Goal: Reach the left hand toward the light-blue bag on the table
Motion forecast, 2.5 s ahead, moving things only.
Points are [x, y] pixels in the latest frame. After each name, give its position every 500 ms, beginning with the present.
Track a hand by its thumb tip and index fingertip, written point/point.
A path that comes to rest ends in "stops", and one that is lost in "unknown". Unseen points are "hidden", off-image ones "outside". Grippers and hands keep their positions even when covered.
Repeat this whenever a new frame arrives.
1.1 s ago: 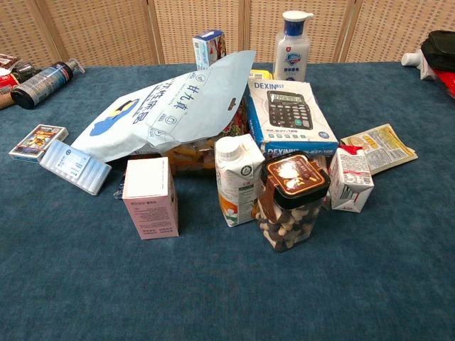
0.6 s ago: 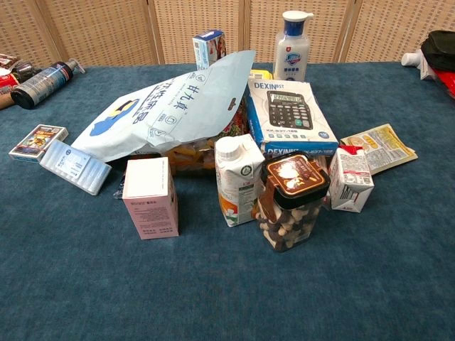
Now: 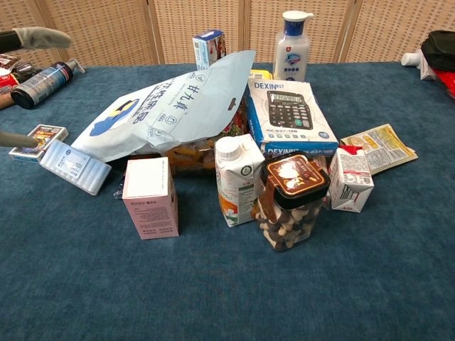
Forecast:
light-blue printed bag: [170, 109] [170, 109] [170, 109] [170, 108] [167, 95] [144, 58]
translucent plastic case with blue label: [75, 167] [75, 167] [75, 167] [75, 167] [73, 169] [65, 173]
left robot hand: [36, 143]/[70, 42] [94, 150]/[138, 57] [132, 157]/[179, 74] [154, 153]/[195, 83] [159, 127]/[183, 88] [136, 66]/[158, 20]

